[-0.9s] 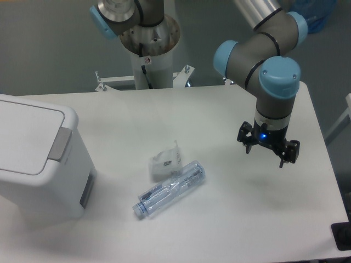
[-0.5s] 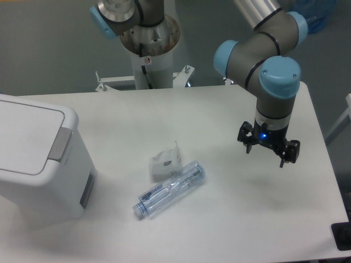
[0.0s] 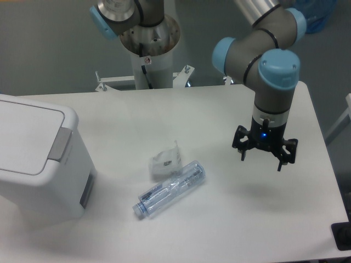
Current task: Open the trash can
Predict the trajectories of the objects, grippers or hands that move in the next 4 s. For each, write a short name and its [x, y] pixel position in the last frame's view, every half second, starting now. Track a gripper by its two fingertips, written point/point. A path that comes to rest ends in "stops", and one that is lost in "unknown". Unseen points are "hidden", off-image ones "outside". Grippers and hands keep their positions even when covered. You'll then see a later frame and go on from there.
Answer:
gripper: [277, 179]/[244, 169] [242, 182]/[204, 175] [164, 182]/[123, 173] [105, 175]/[63, 160] [98, 175]/[59, 160] [96, 175]/[57, 160] [107, 177]/[66, 162] [221, 177]/[180, 169] [267, 173]/[231, 164]

